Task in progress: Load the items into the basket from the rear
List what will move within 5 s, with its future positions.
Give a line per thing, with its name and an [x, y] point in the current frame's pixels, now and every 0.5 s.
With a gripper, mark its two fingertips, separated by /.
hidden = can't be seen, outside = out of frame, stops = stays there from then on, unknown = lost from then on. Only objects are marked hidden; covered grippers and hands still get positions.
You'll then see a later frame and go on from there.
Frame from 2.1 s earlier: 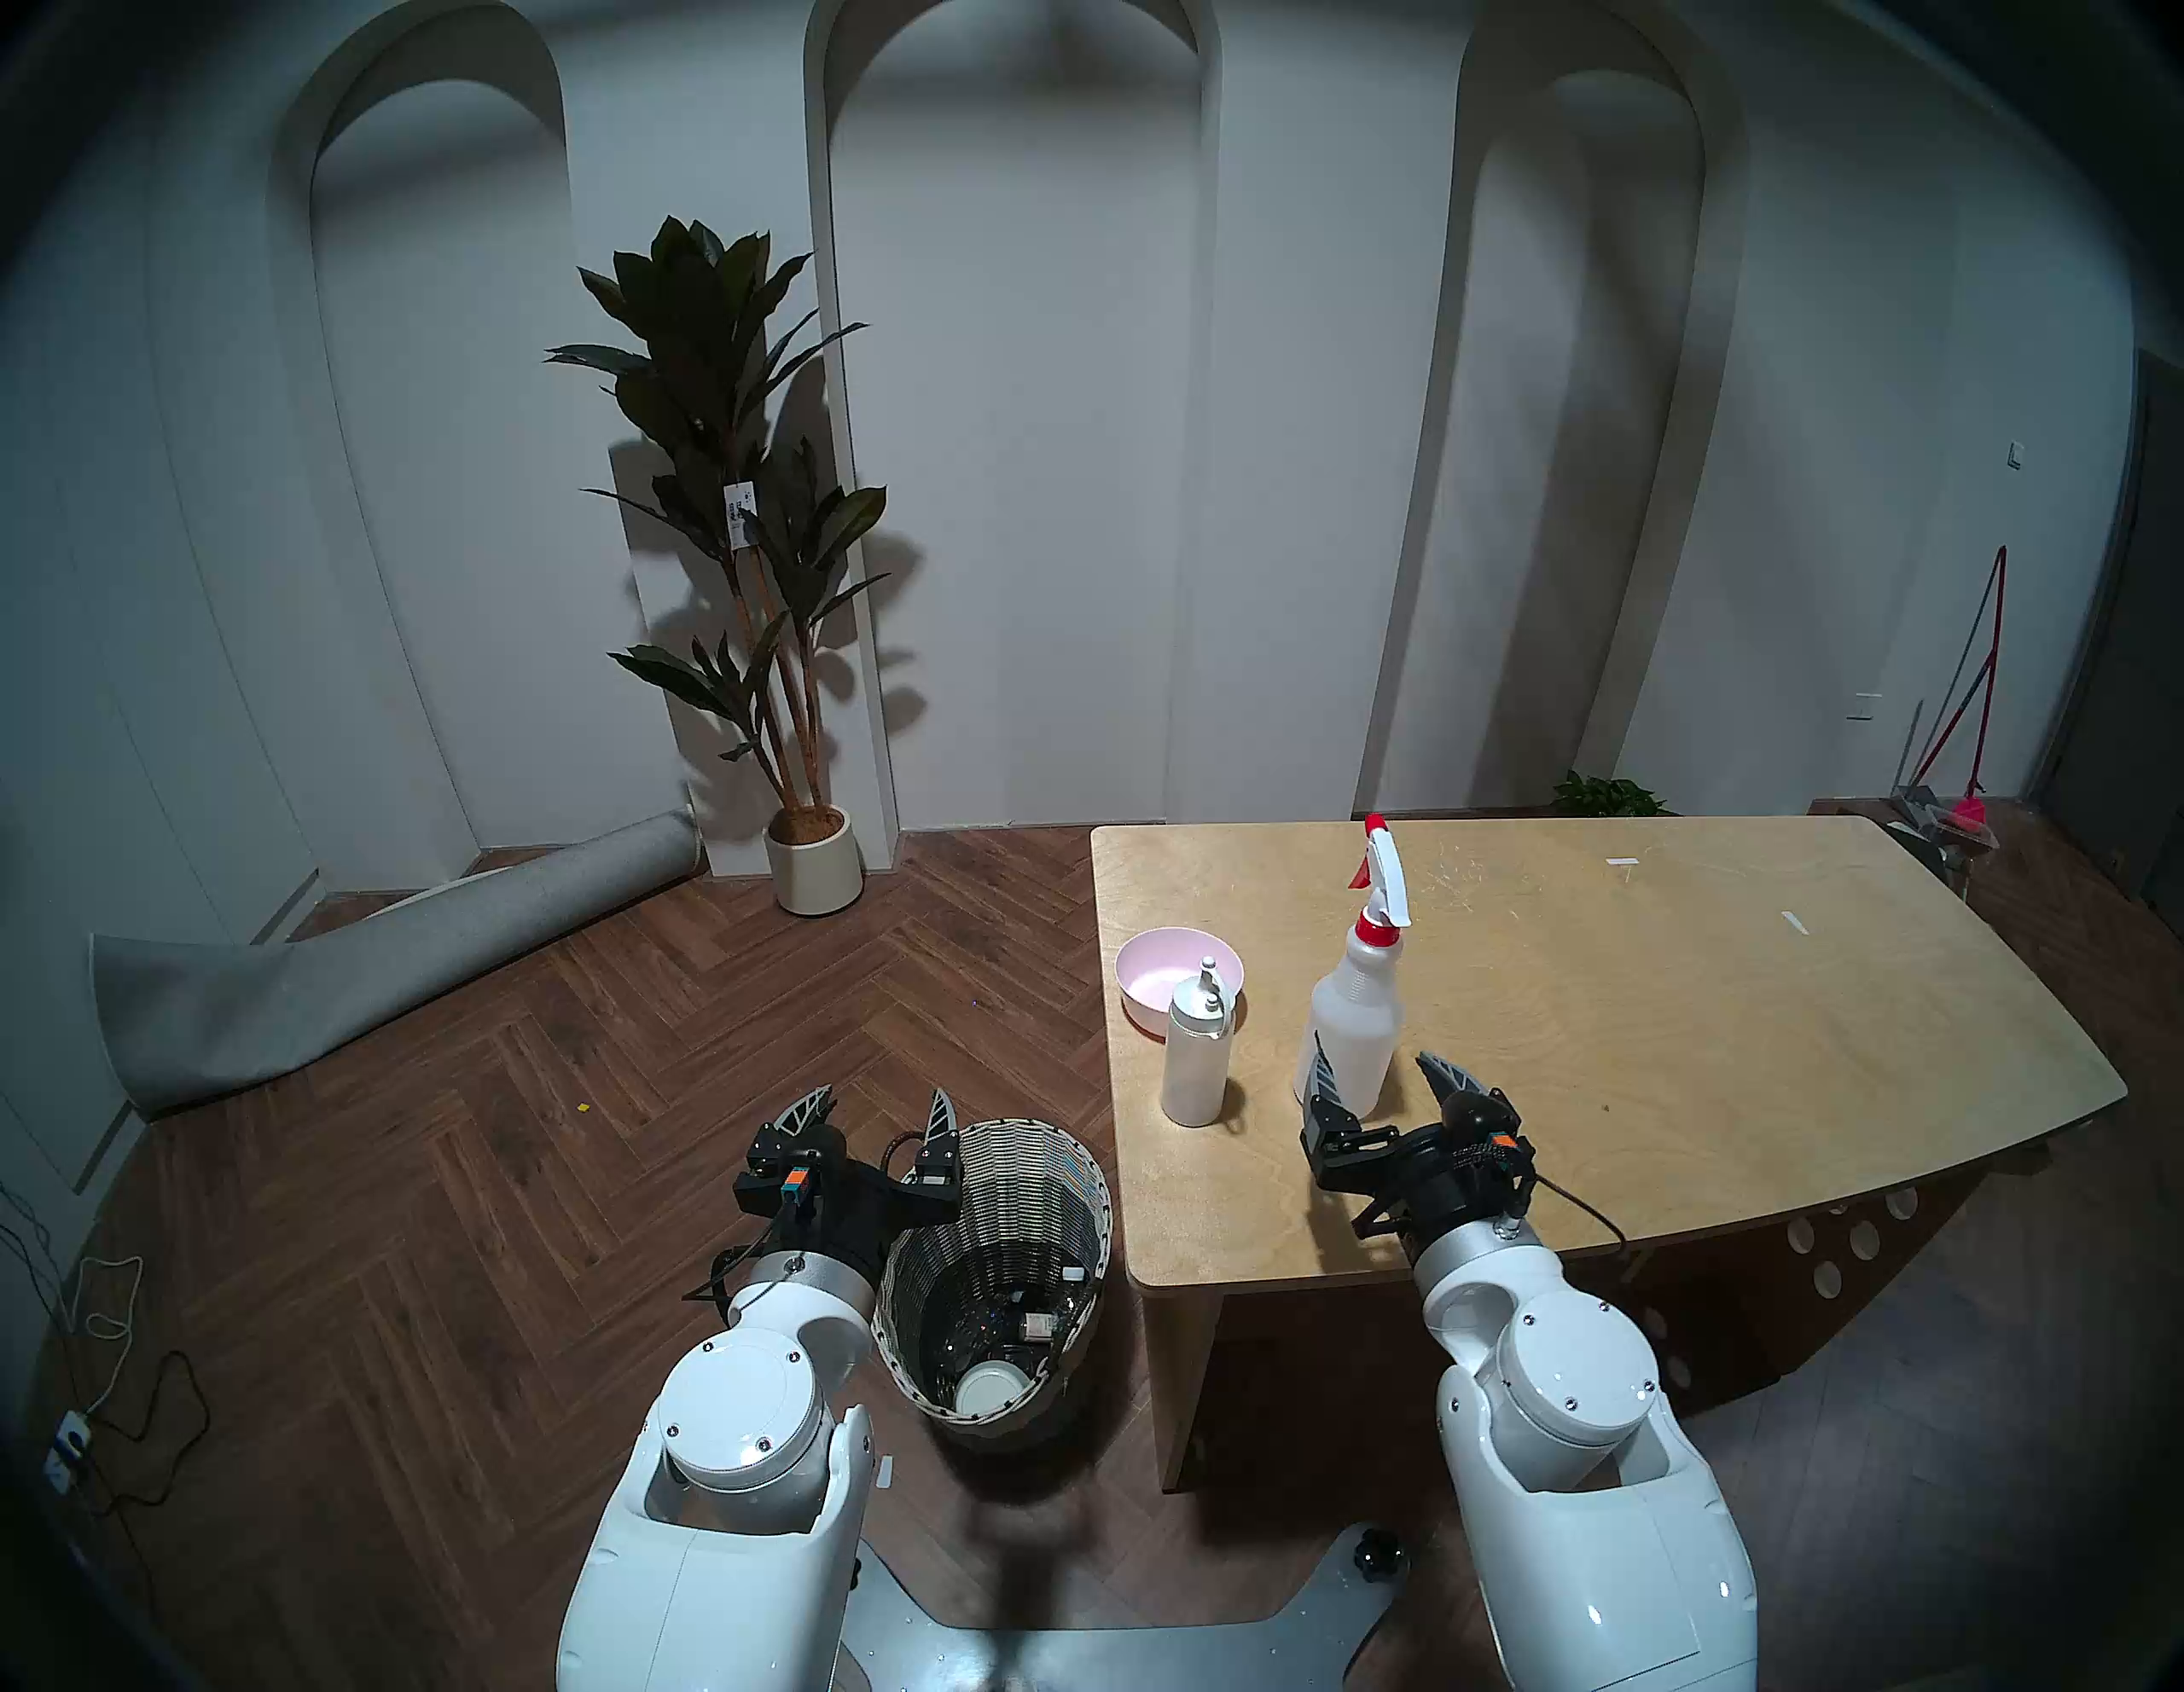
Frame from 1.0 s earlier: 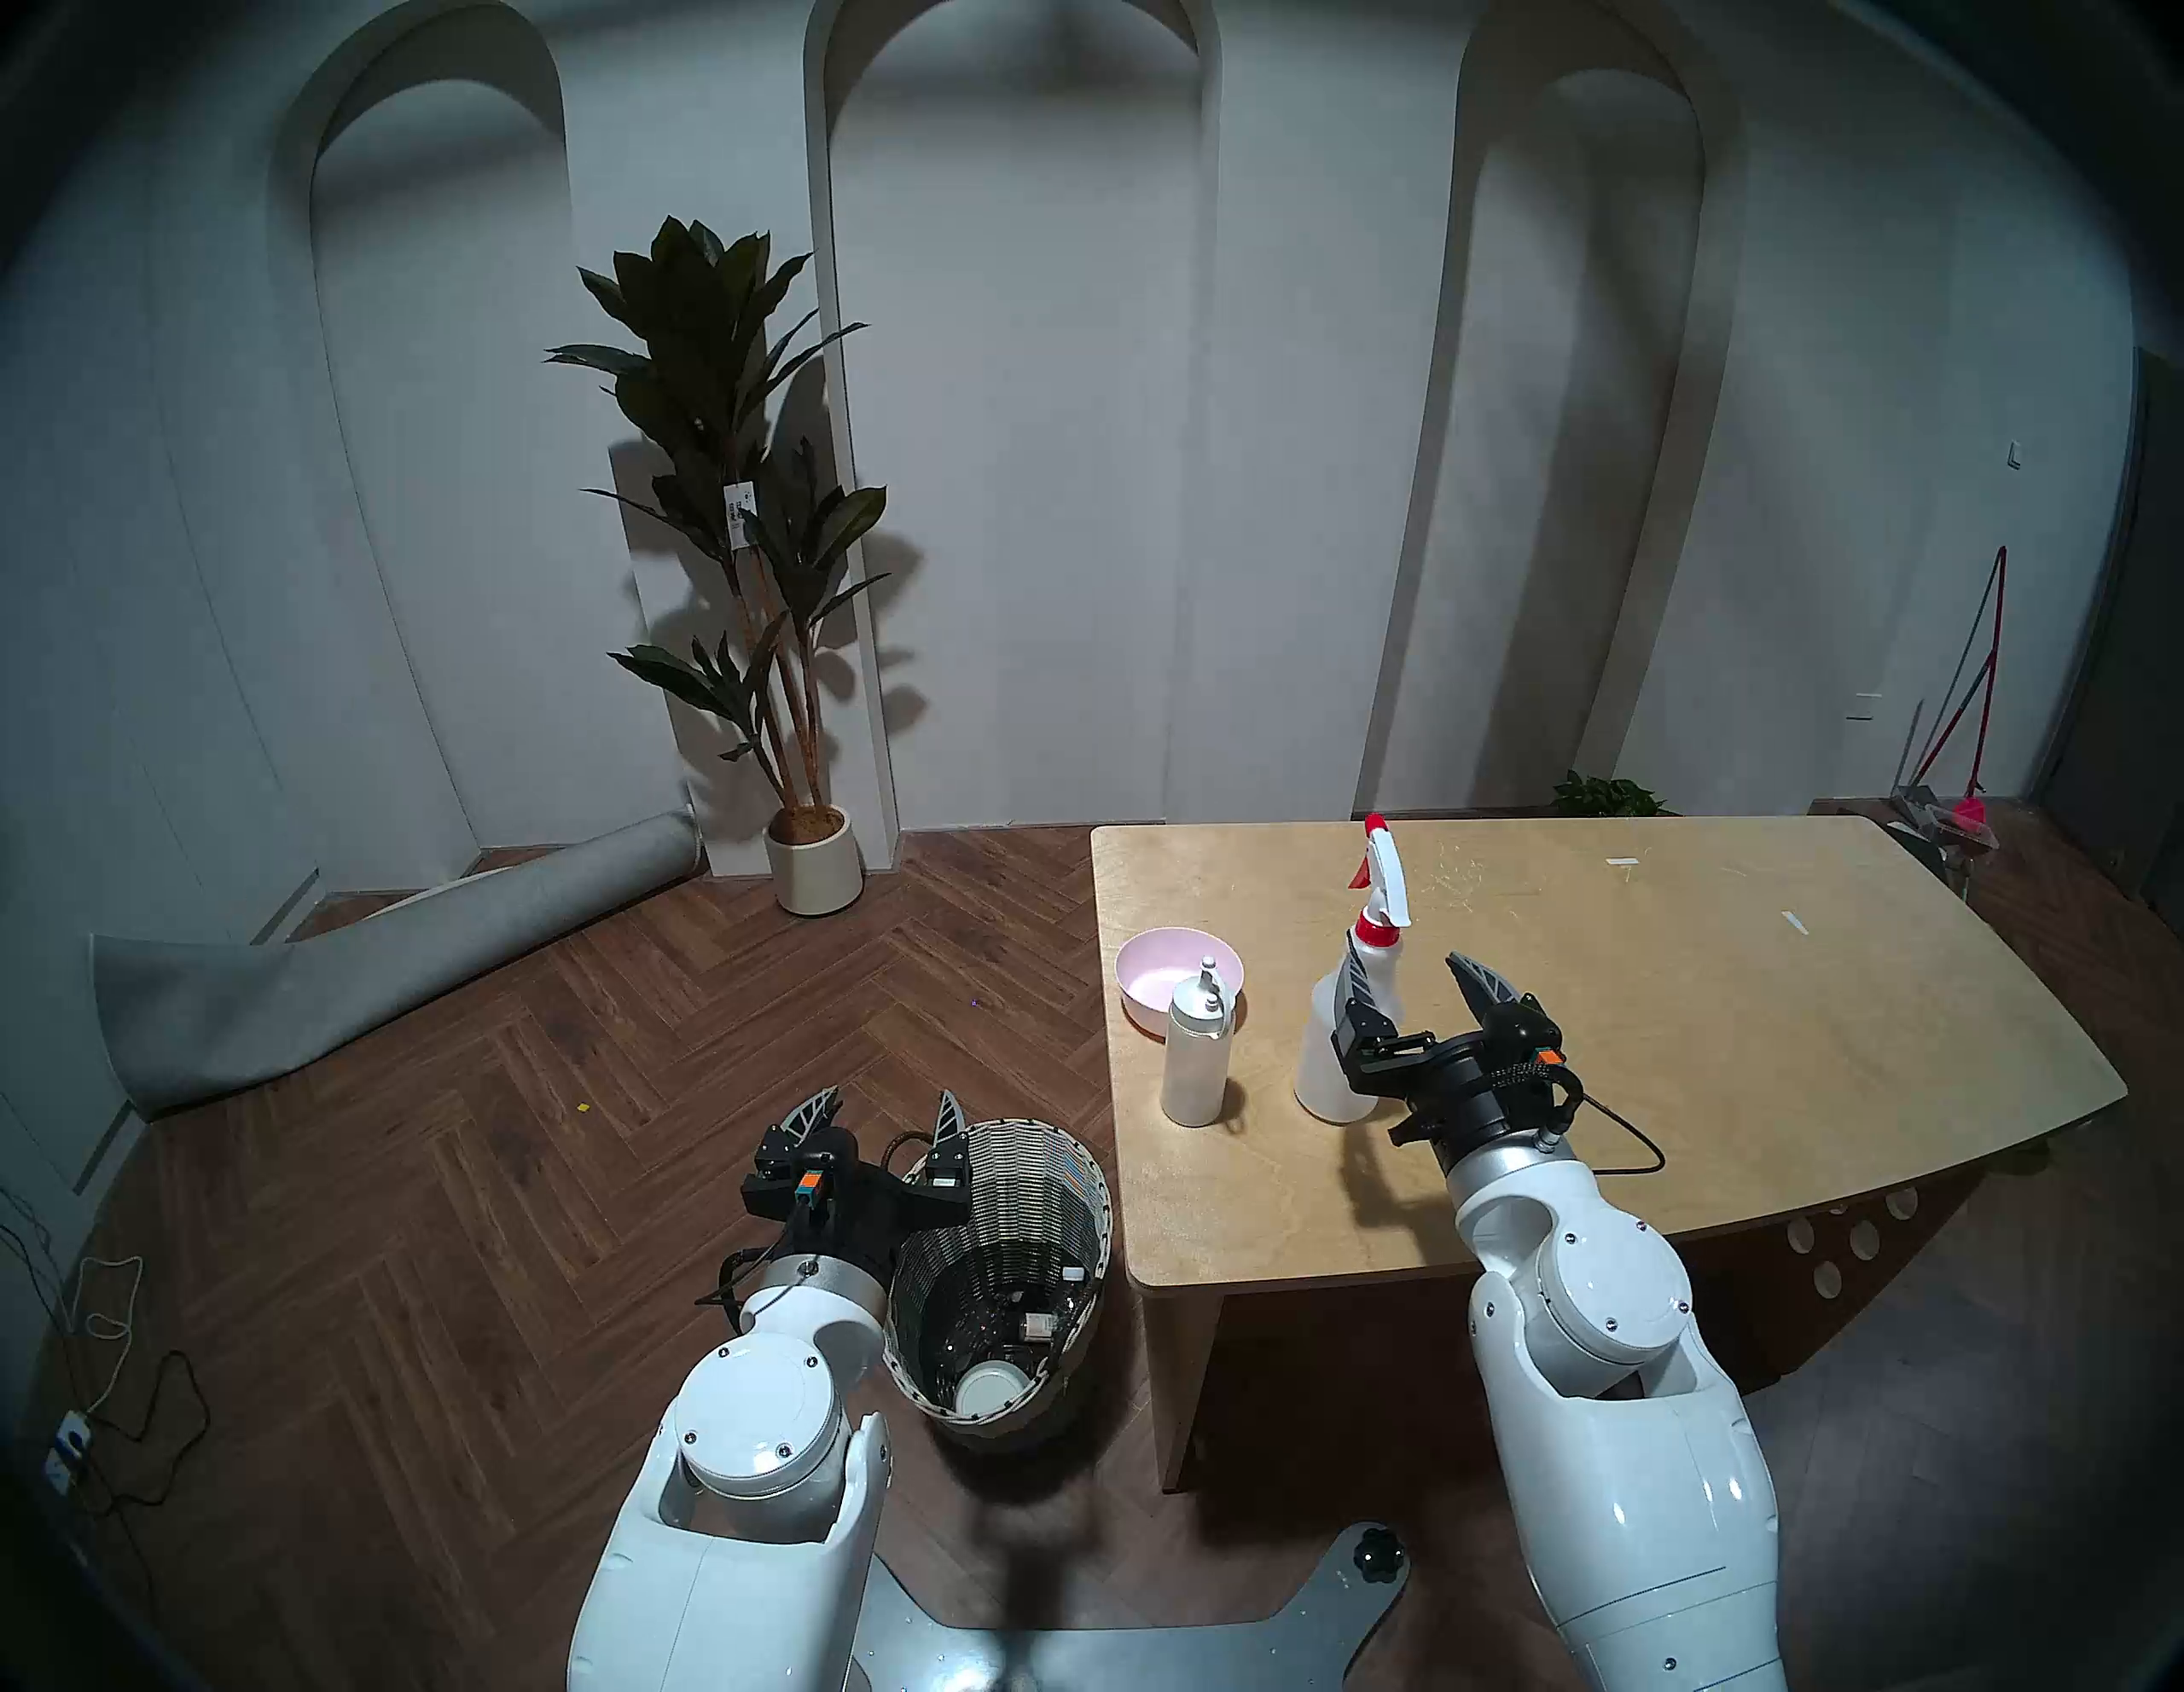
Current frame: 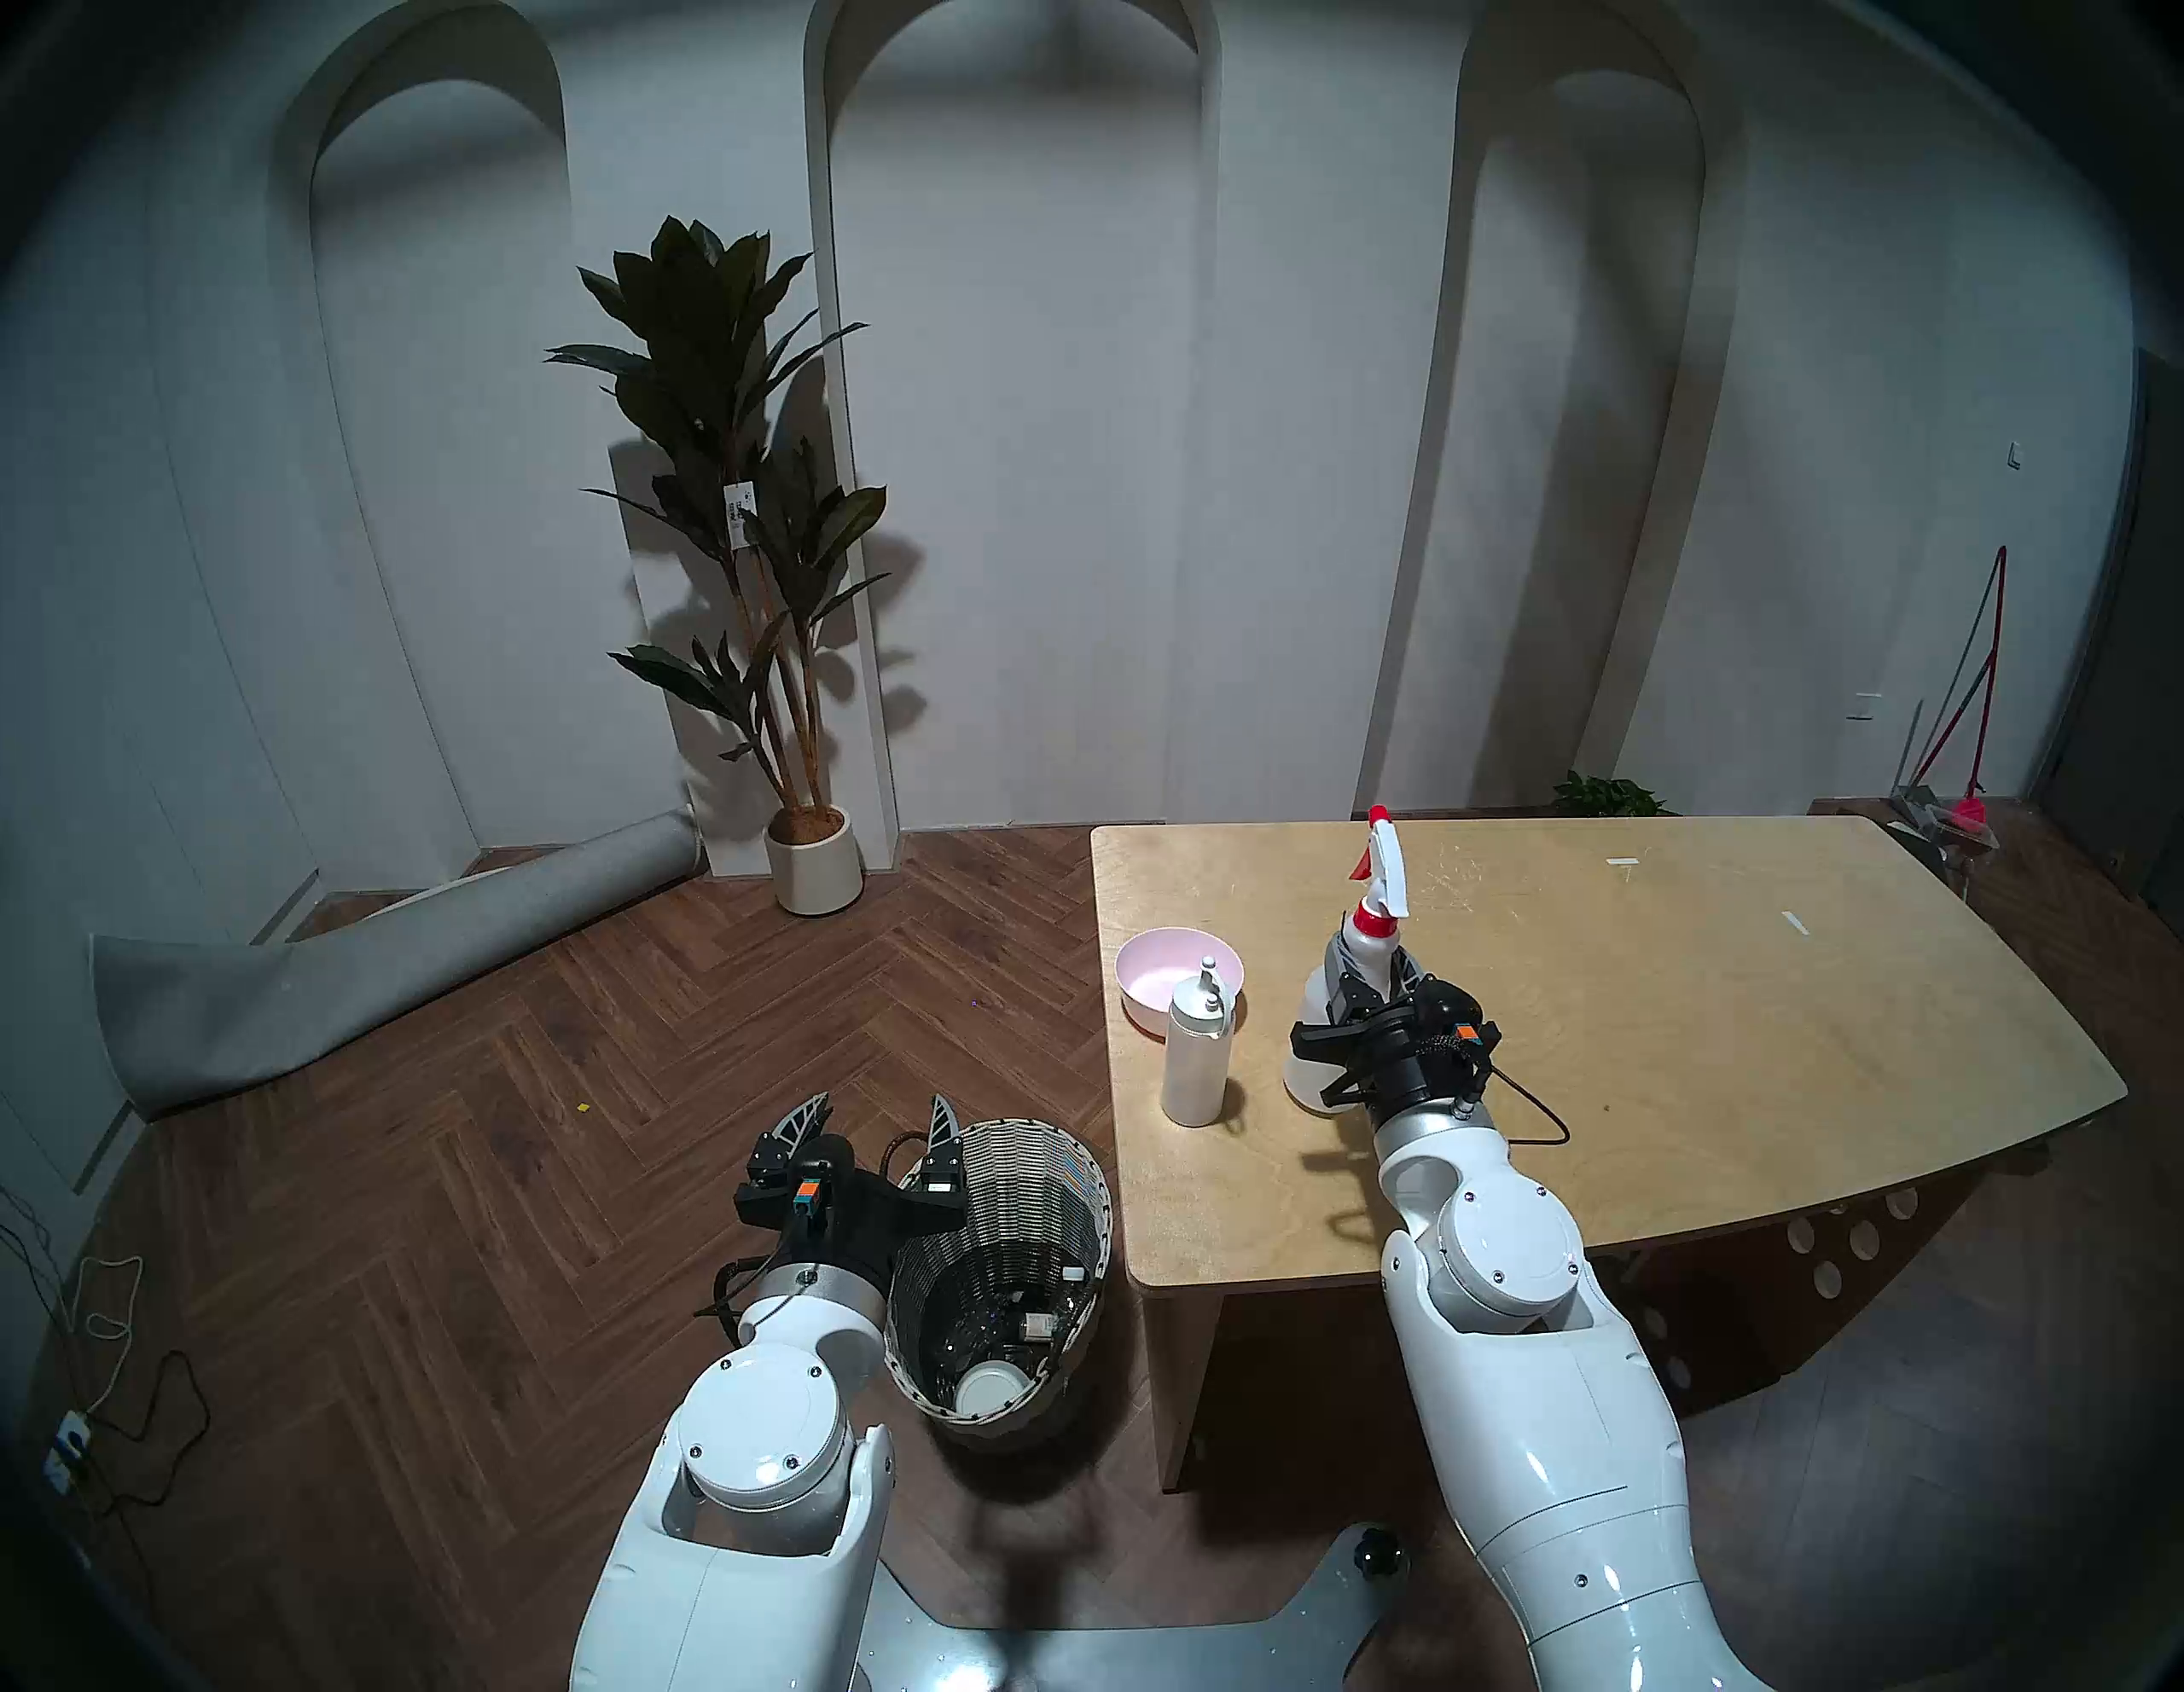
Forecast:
white spray bottle with red nozzle: [1348, 989] [1413, 877] [1396, 655] [1177, 682] [1010, 764] [981, 842] [951, 919] hidden hidden [986, 1327] [986, 1327]
robot's left gripper: [824, 1100]/[929, 1103] [824, 1103]/[929, 1105] [805, 1101]/[910, 1101] [672, 1098]/[780, 1086] [551, 1122]/[663, 1097] [510, 1148]/[624, 1117] [521, 1162]/[635, 1129] [543, 1156]/[657, 1125] [550, 1151]/[664, 1121] [576, 1121]/[691, 1096] [637, 1048]/[752, 1029]
robot's right gripper: [1358, 932]/[1327, 931] [1431, 820]/[1399, 817] [1429, 594]/[1392, 588] [1204, 621]/[1168, 617] [1021, 725]/[984, 724] [976, 829]/[943, 828] [939, 891]/[908, 893] [946, 908]/[916, 911] [976, 913]/[890, 919] [999, 842]/[899, 827] [1123, 647]/[1023, 610]

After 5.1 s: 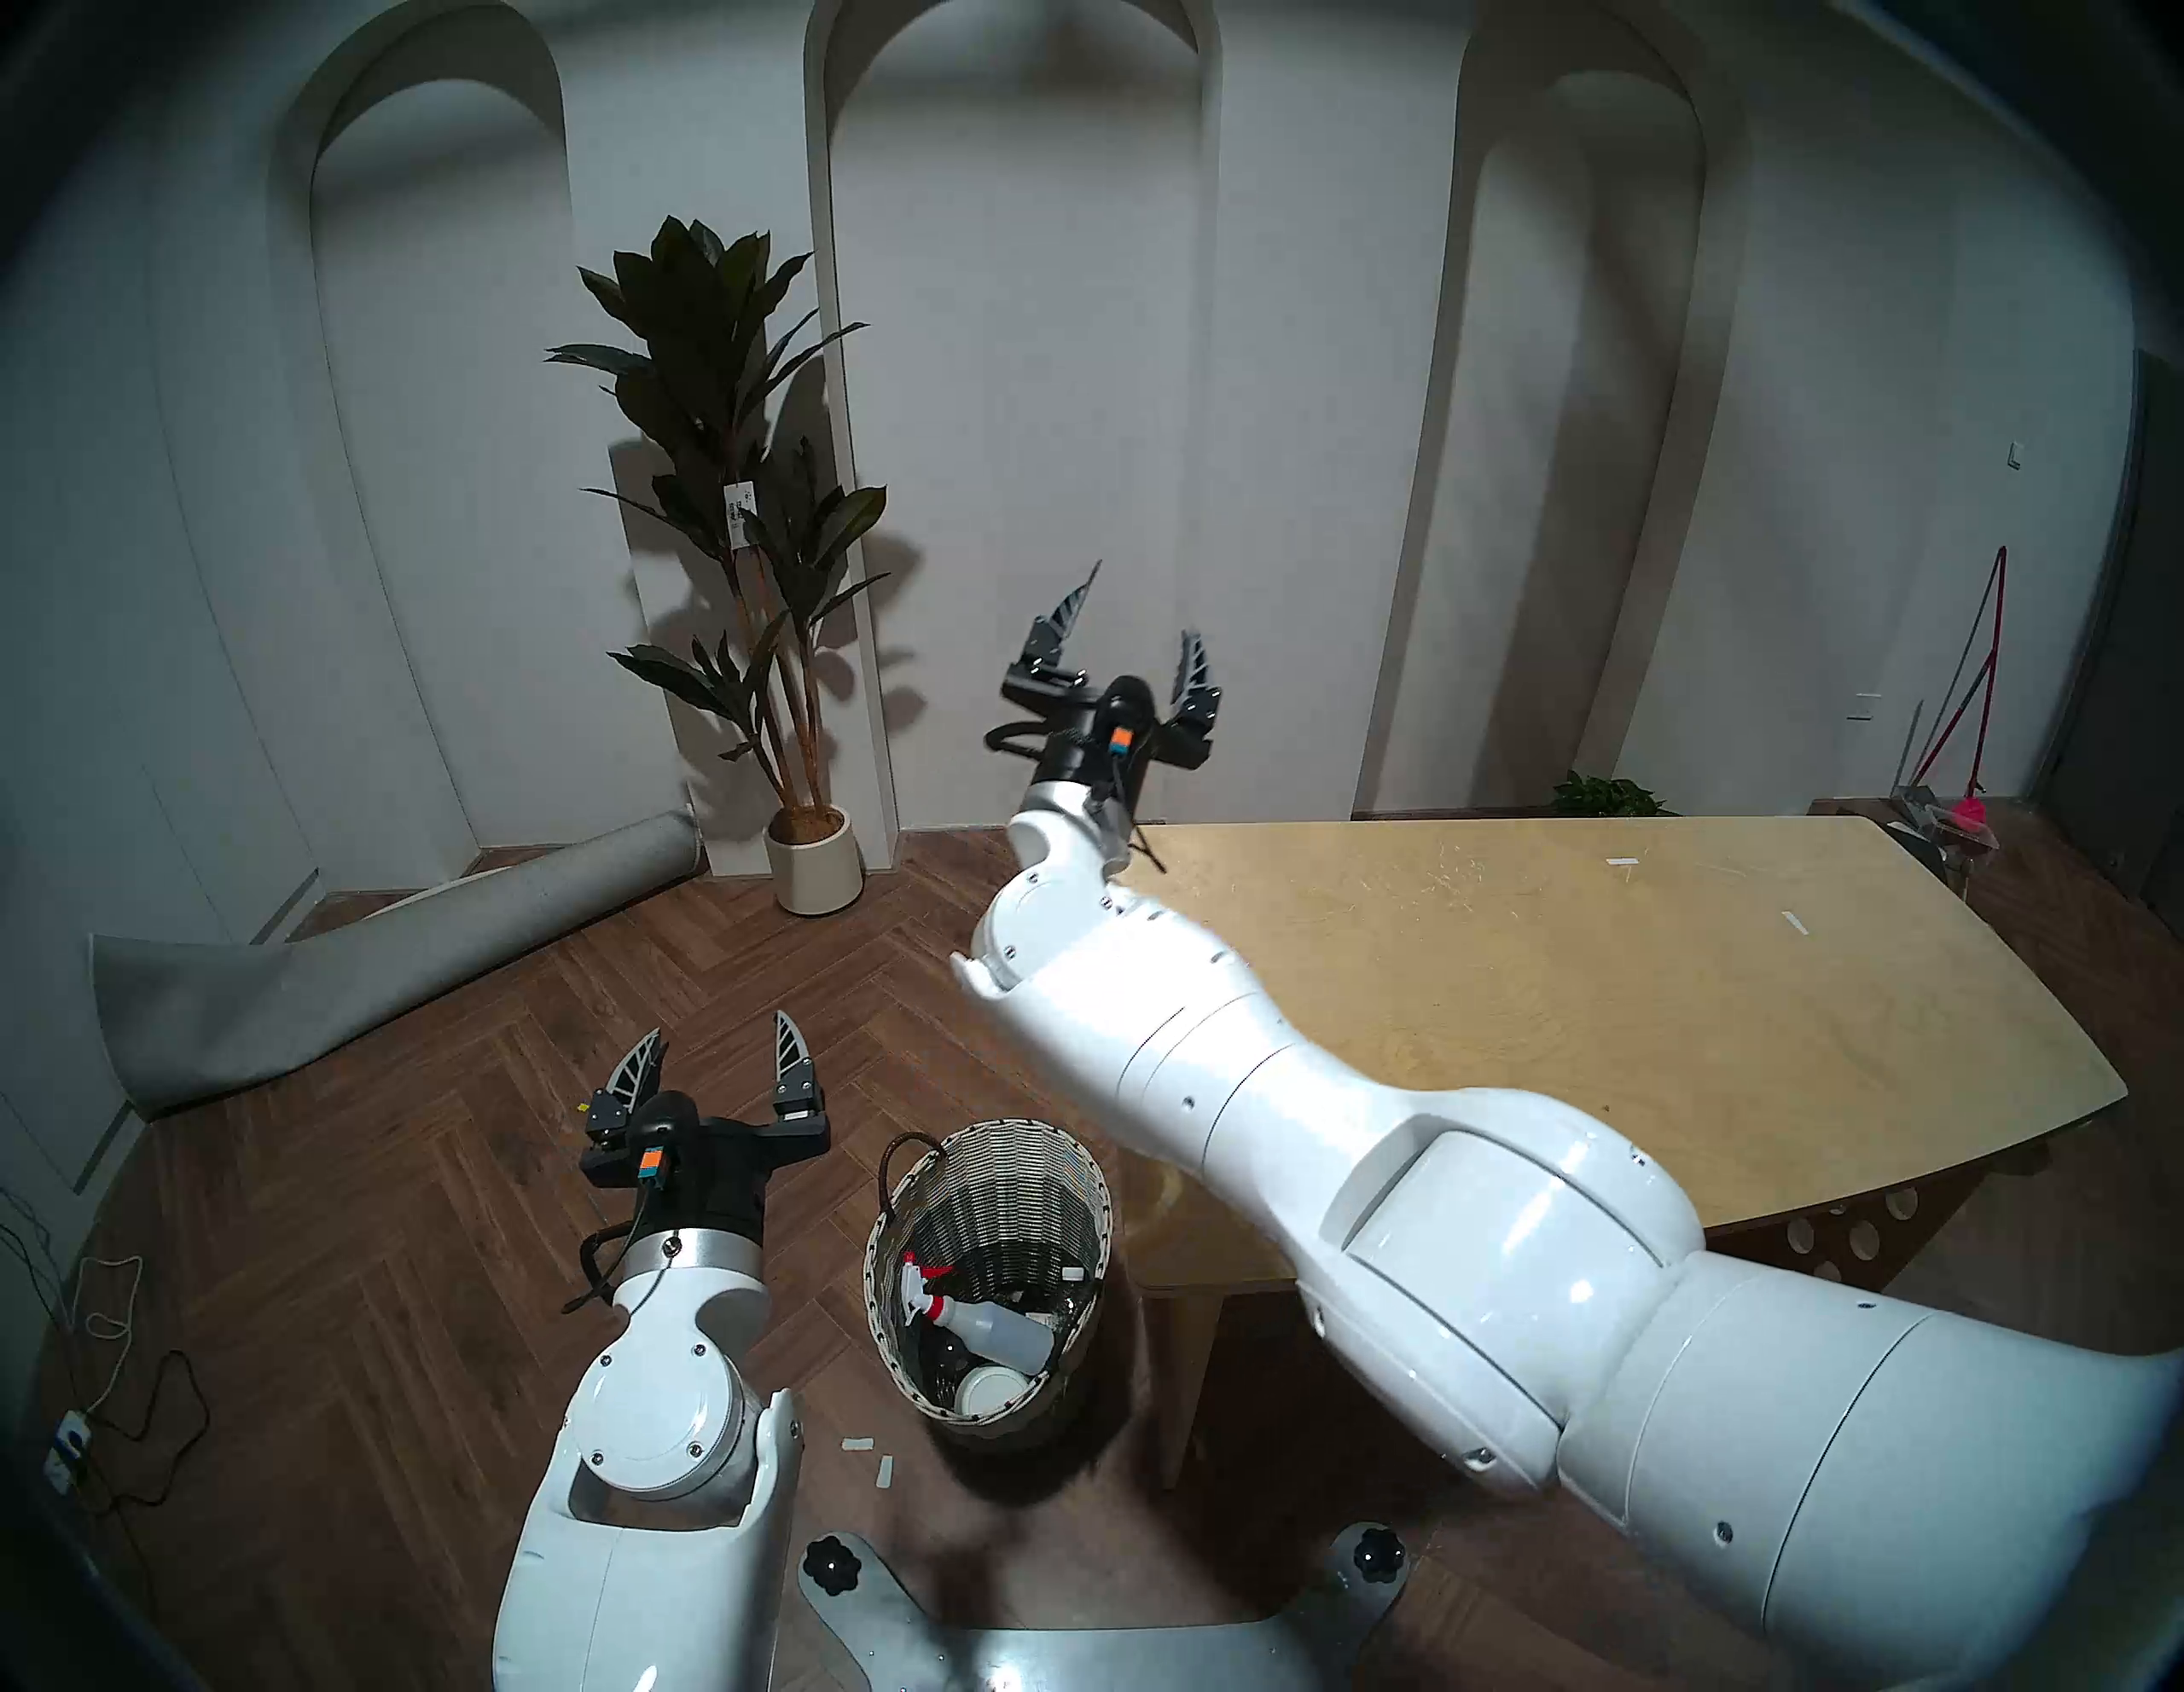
white pump bottle: hidden [1198, 1051] [1198, 1051] [1198, 1051] [1197, 1050] [1196, 1048] [1195, 1045] [1197, 1043] [1201, 1040] [1198, 1040] [1077, 997]
robot's left gripper: [655, 1036]/[769, 1019] [793, 981]/[907, 978] [981, 967]/[1094, 990] [1107, 990]/[1214, 1038] [1104, 992]/[1201, 1044] [1140, 1022]/[1228, 1076] [1131, 1003]/[1214, 1048] [1157, 997]/[1237, 1041] [1189, 981]/[1262, 1022] [1197, 986]/[1229, 1003] [1080, 936]/[1113, 951]
robot's right gripper: [1171, 622]/[1073, 581] [1437, 580]/[1351, 523] [1641, 660]/[1556, 610] [1752, 677]/[1659, 649] [1730, 721]/[1636, 726] [1680, 750]/[1592, 772] [1645, 757]/[1562, 784] [1627, 784]/[1550, 811] [1612, 791]/[1540, 817] [1608, 781]/[1537, 805] [1595, 784]/[1526, 800]

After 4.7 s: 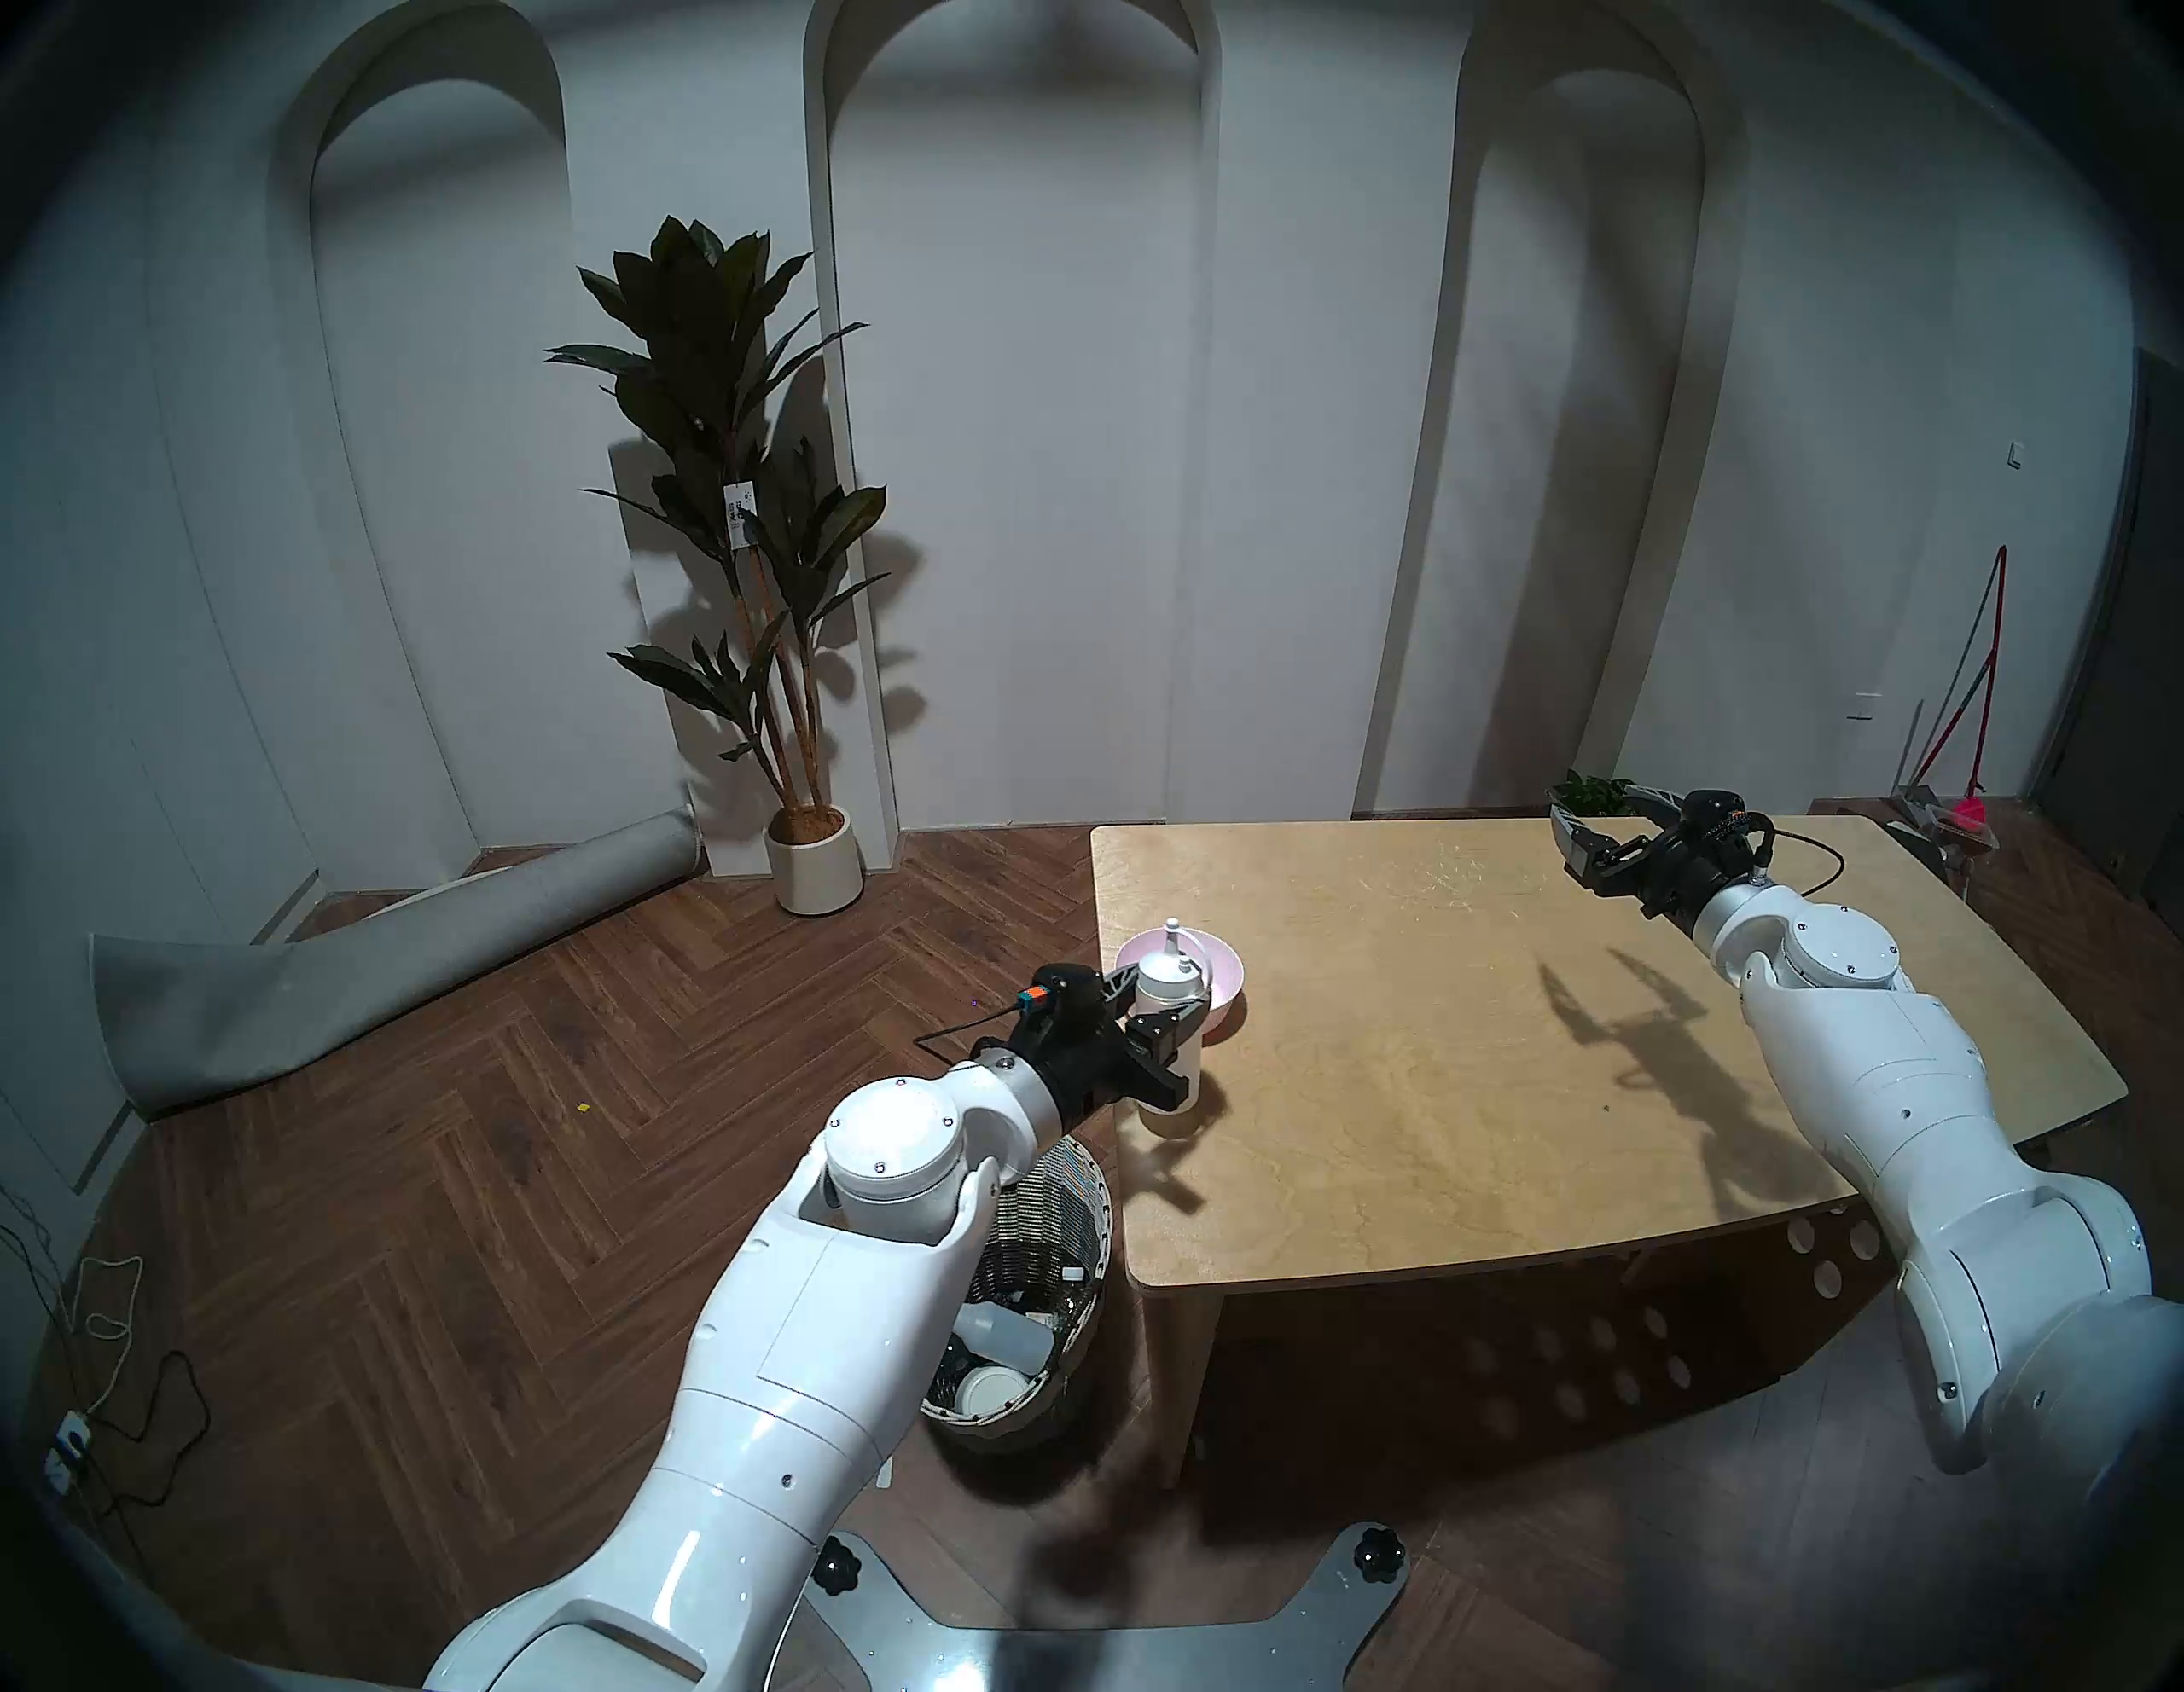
white pump bottle: [1167, 1030] [1017, 976] [949, 1006] [932, 1023] [928, 1037] [979, 1300] [952, 1382] stops
robot's left gripper: [1168, 973]/[1200, 989] [1012, 923]/[1045, 936] [932, 958]/[966, 966] [916, 979]/[948, 985] [912, 997]/[944, 1002] [900, 998]/[971, 1013] [876, 953]/[958, 969] [793, 938]/[882, 947] [757, 958]/[852, 965] [743, 980]/[841, 985] [743, 1009]/[841, 1012]
robot's right gripper: [1609, 783]/[1539, 803] [1571, 783]/[1504, 795] [1538, 786]/[1475, 786] [1515, 794]/[1451, 793] [1517, 784]/[1448, 781] [1527, 792]/[1452, 787] [1480, 853]/[1401, 845] [1363, 917]/[1282, 904] [1320, 963]/[1238, 939] [1288, 987]/[1207, 955] [1260, 1013]/[1182, 976]

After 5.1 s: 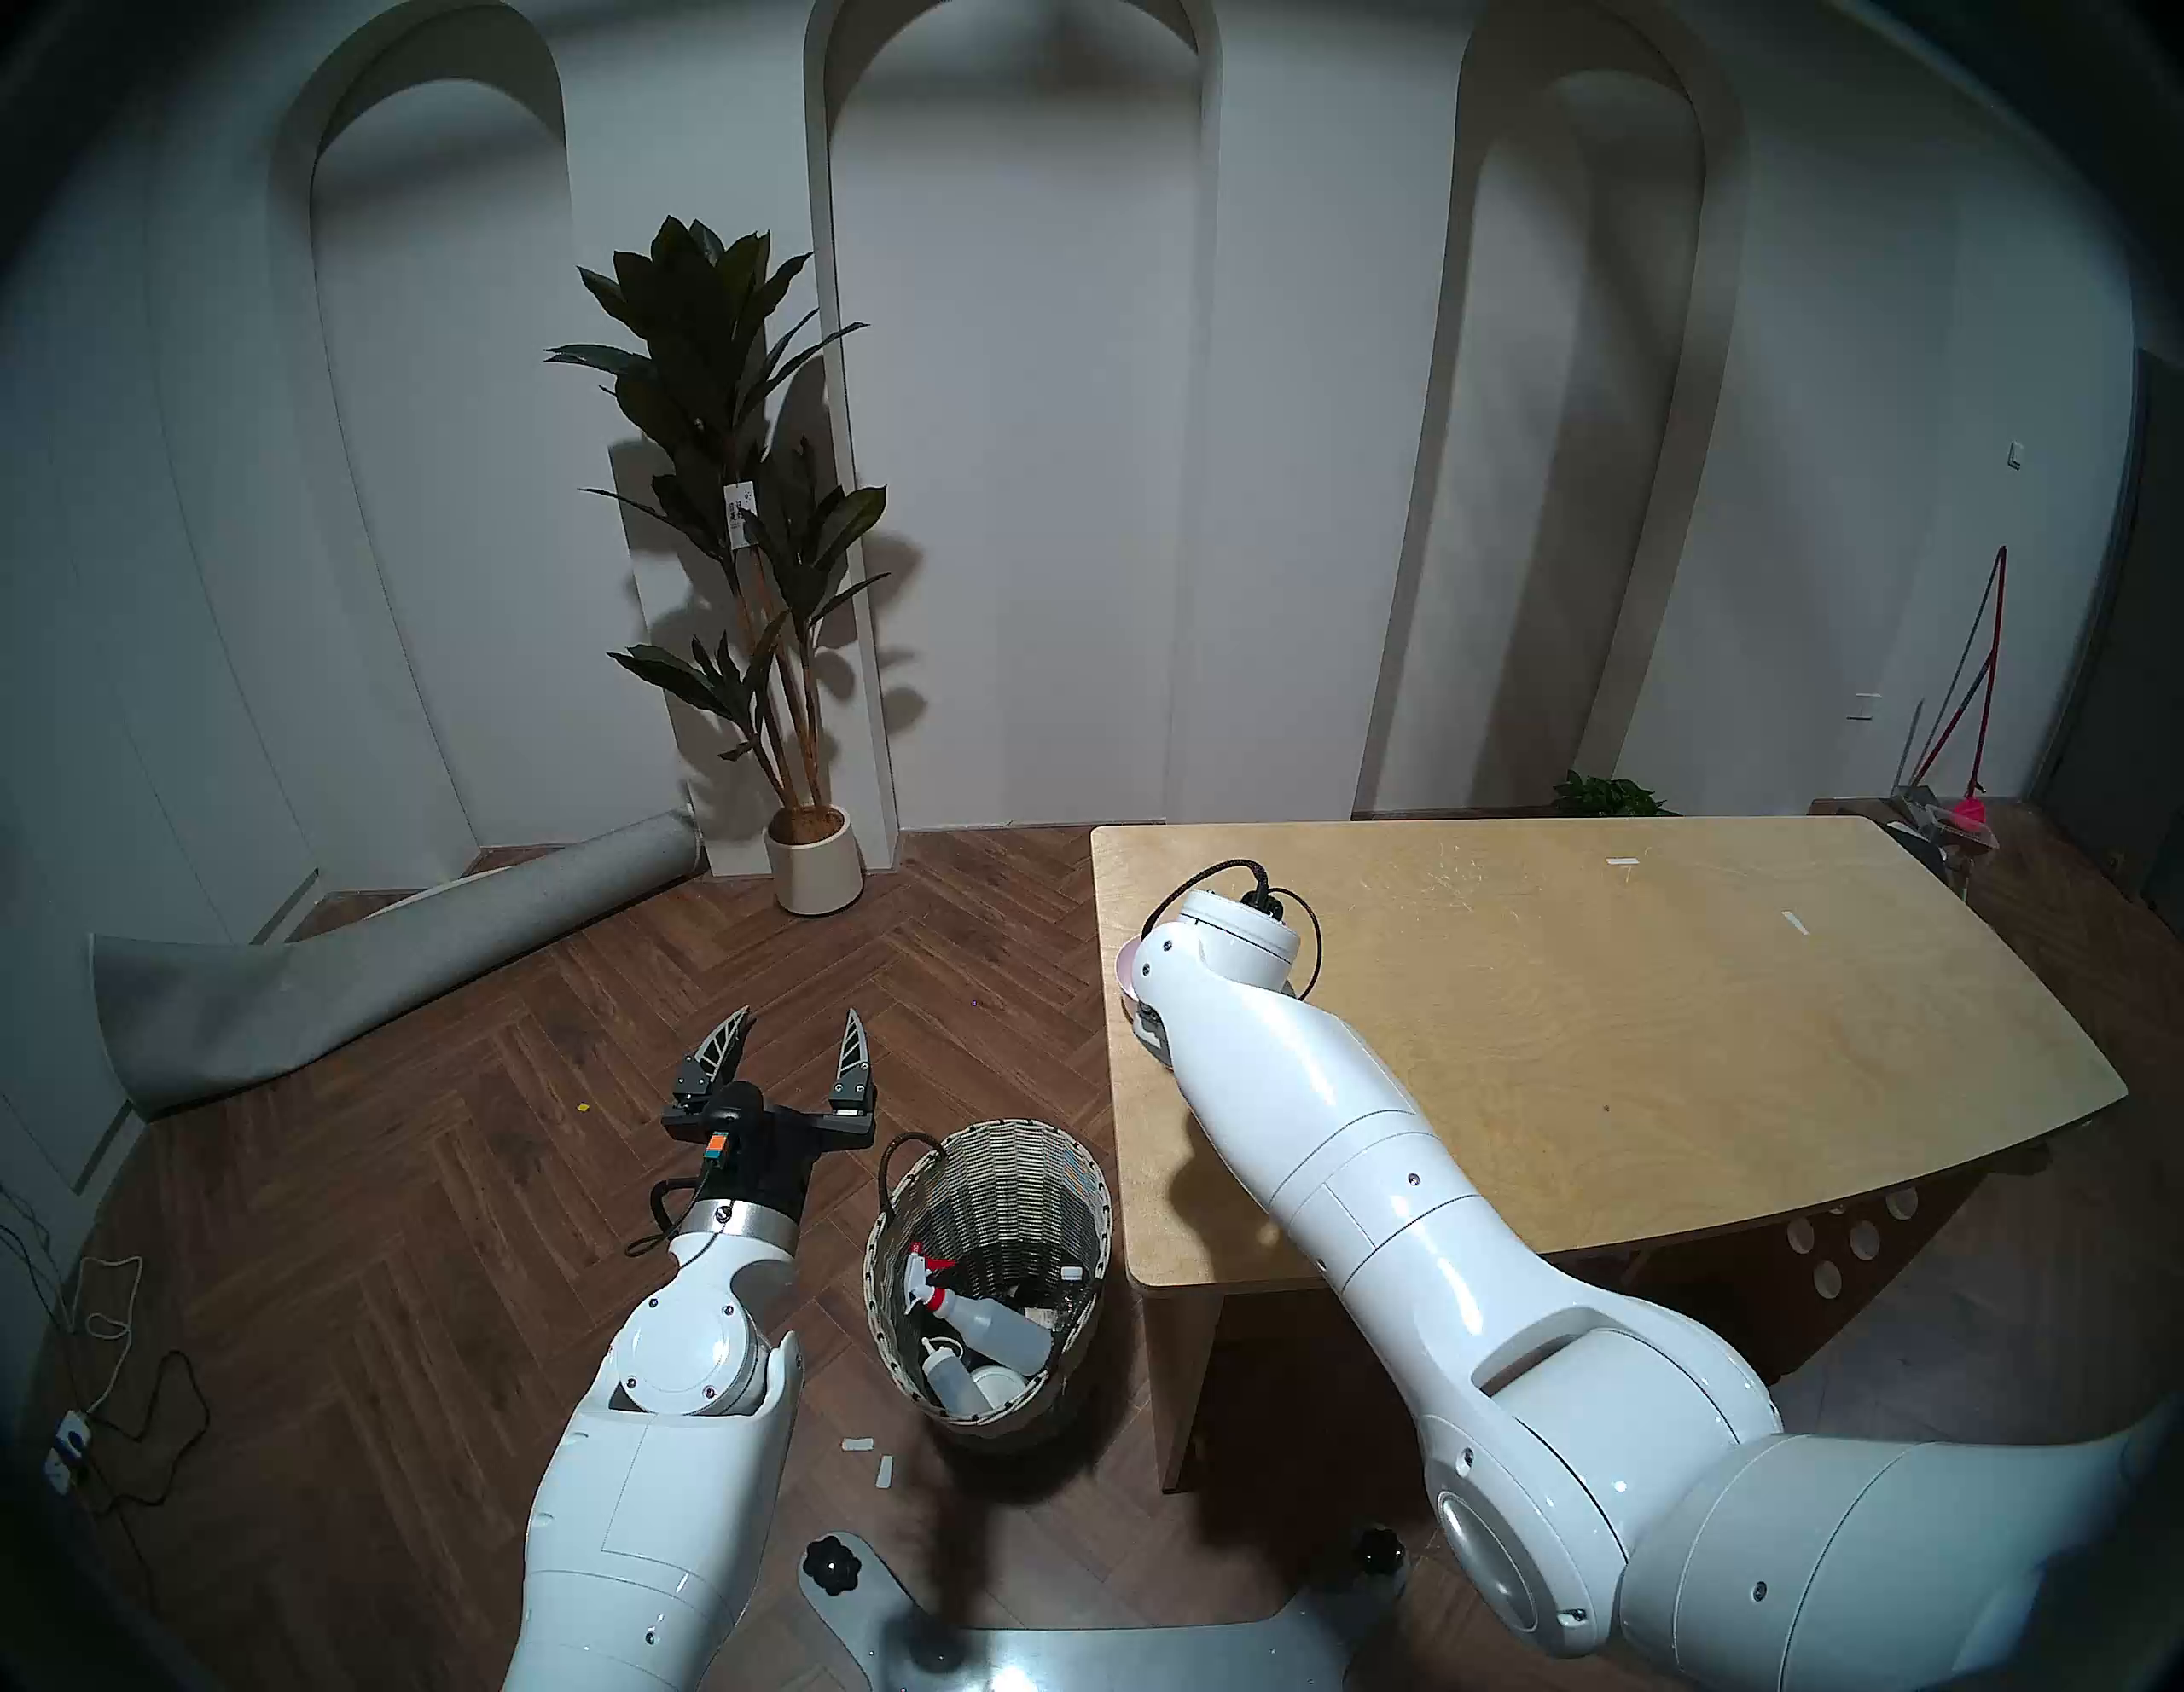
pink bowl: [1181, 982] [1149, 950] [1097, 939] [1014, 957] [944, 975] [933, 980] [935, 976] hidden [1048, 1330] stops
robot's left gripper: [743, 1013]/[841, 1017] [749, 1018]/[845, 1023] [708, 1012]/[805, 1011] [636, 1030]/[737, 1020] [608, 1053]/[711, 1039] [600, 1058]/[703, 1041] [613, 1057]/[715, 1040] [609, 1059]/[711, 1041] [615, 1037]/[718, 1020] [654, 951]/[759, 941] [737, 877]/[840, 878]
robot's right gripper: [1257, 1013]/[1179, 977] [1208, 983]/[1204, 981] [1136, 938]/[1133, 937] [1042, 961]/[1039, 960] [987, 986]/[984, 985] [981, 986]/[978, 985] [984, 977]/[979, 976] [1028, 978]/[944, 962] [1040, 860]/[953, 845] [1175, 792]/[1089, 787] [1268, 787]/[1182, 785]

